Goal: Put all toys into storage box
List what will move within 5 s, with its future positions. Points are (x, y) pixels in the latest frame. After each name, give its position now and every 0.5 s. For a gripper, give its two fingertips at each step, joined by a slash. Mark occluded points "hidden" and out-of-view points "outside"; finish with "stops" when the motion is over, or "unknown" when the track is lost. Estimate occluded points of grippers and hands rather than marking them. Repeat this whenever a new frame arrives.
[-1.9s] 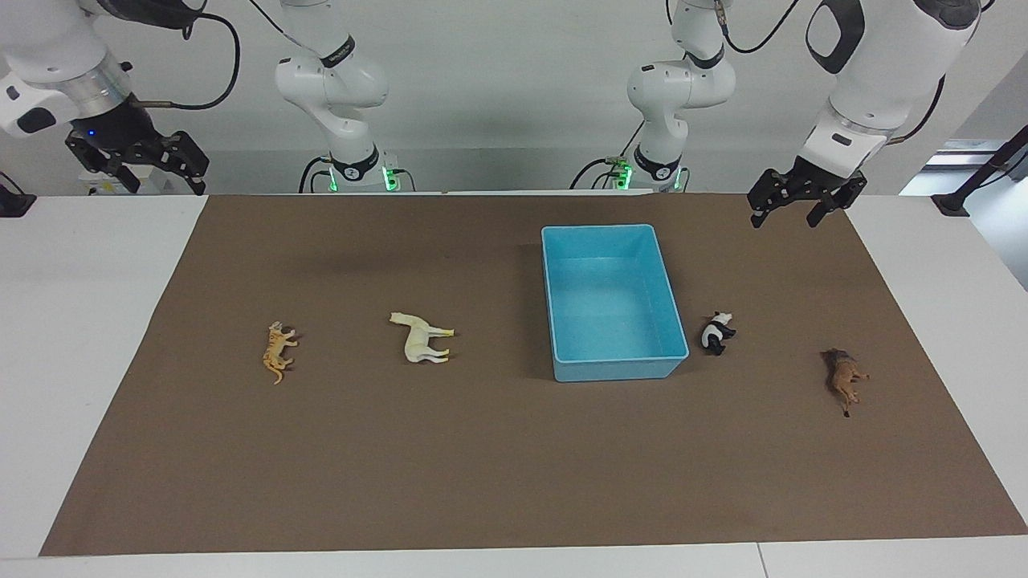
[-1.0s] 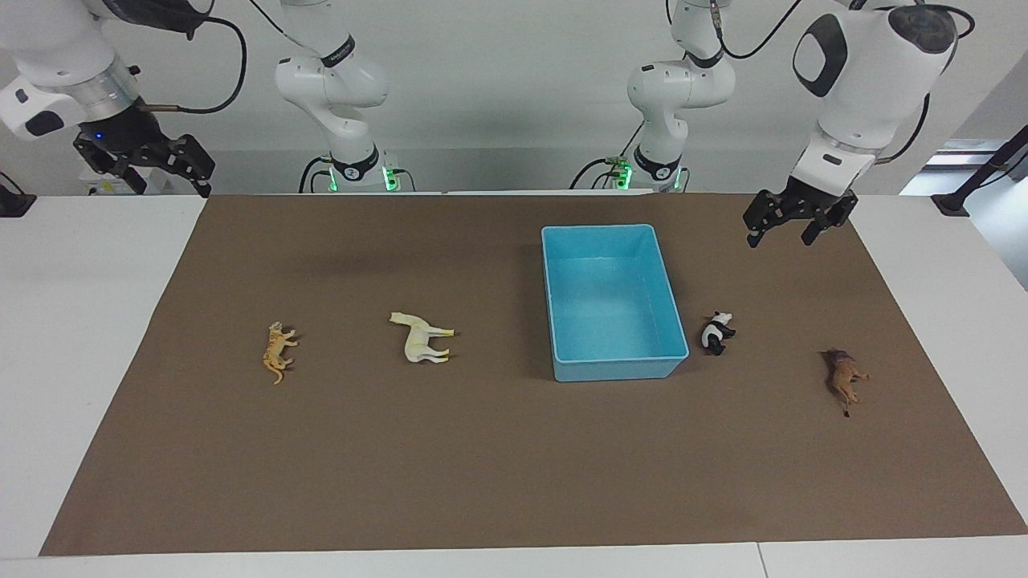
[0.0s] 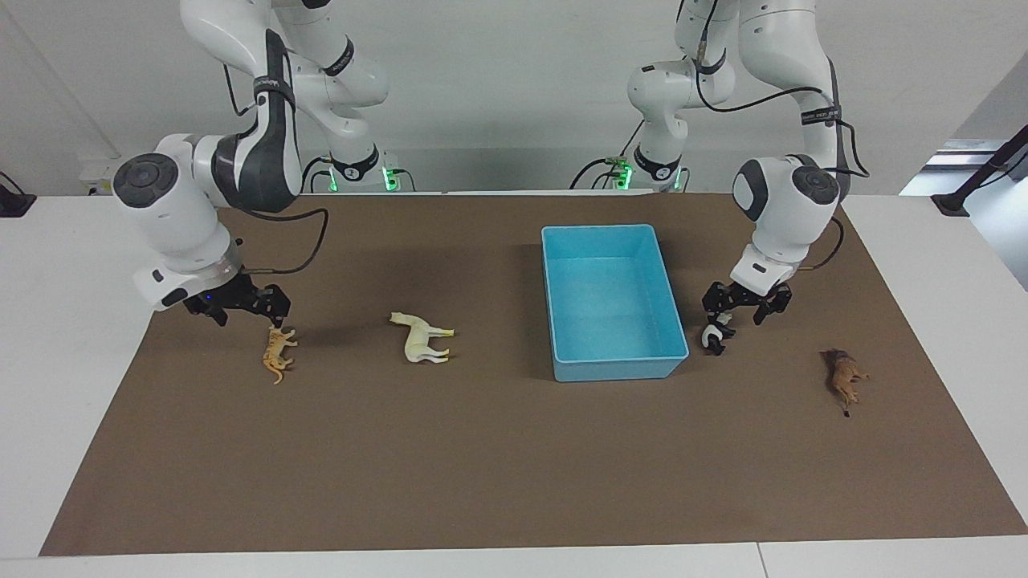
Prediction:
orange toy tiger: (280, 350) (280, 350) (279, 350) (278, 354) (276, 354) (265, 344) (286, 327) (436, 294) (560, 302) (641, 315) (646, 328)
toy panda: (718, 334) (718, 334) (721, 334) (739, 326) (717, 286) (637, 288) (578, 289) stops
robot's left gripper: (713, 322)/(755, 322) (703, 324)/(742, 324) (715, 330)/(729, 330) (731, 316)/(746, 316) (678, 272)/(693, 269) (616, 271)/(639, 267) (724, 281)/(769, 275) (826, 316)/(874, 313) (841, 358)/(888, 358) (832, 361)/(877, 362) (833, 368)/(878, 368)
robot's right gripper: (234, 333)/(284, 335) (248, 344)/(296, 342) (255, 352)/(302, 350) (255, 356)/(299, 356) (269, 357)/(295, 357) (272, 355)/(289, 356) (258, 324)/(278, 326) (439, 295)/(458, 298) (600, 312)/(618, 314) (612, 299)/(647, 311) (499, 292)/(541, 315)

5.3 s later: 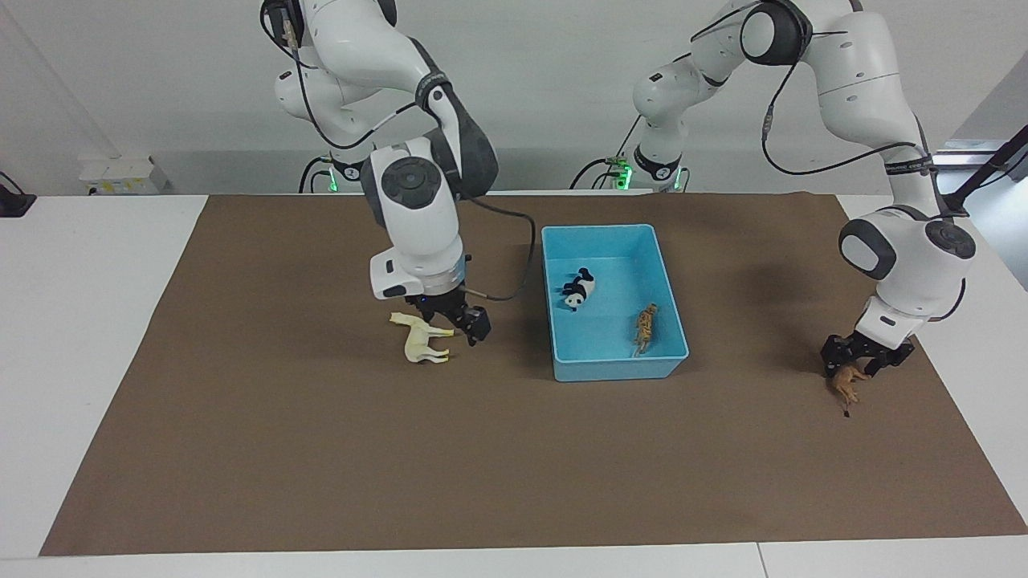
cream toy horse: (422, 339) (422, 339) (422, 339) (422, 339) (422, 339) (420, 341) (444, 320) (579, 300) (627, 308) (620, 325) (618, 324)
brown toy lion: (845, 377) (851, 380) (838, 350) (720, 308) (610, 323) (599, 323) stops
robot's left gripper: (833, 372)/(874, 372) (842, 373)/(865, 373) (826, 339)/(848, 338) (702, 296)/(724, 290) (624, 283)/(661, 271) (672, 293)/(715, 280) (784, 293)/(833, 286) (781, 244)/(833, 238) (778, 217)/(828, 211) (789, 230)/(839, 223) (796, 237)/(845, 230)
robot's right gripper: (434, 321)/(475, 342) (397, 330)/(440, 340) (391, 333)/(435, 339) (394, 340)/(438, 344) (394, 342)/(437, 344) (407, 349)/(426, 351) (437, 303)/(459, 306) (591, 307)/(611, 306) (612, 297)/(649, 301) (520, 284)/(560, 301) (313, 309)/(368, 319)

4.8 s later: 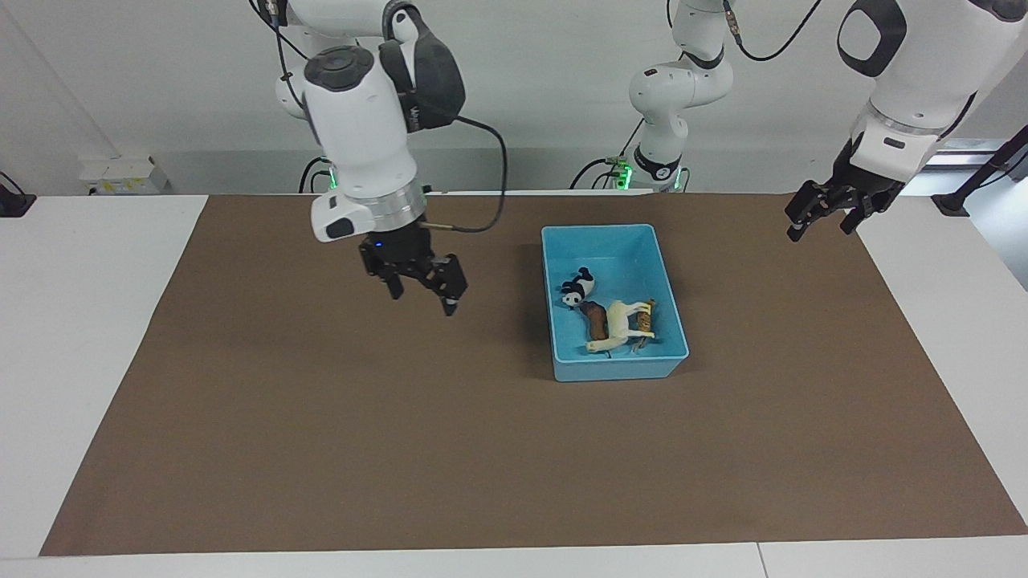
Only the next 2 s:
robot's right gripper: (400, 298)/(449, 313) (192, 313)/(254, 314) (163, 230)/(223, 230) (137, 181)/(195, 177) (122, 194)/(184, 193)

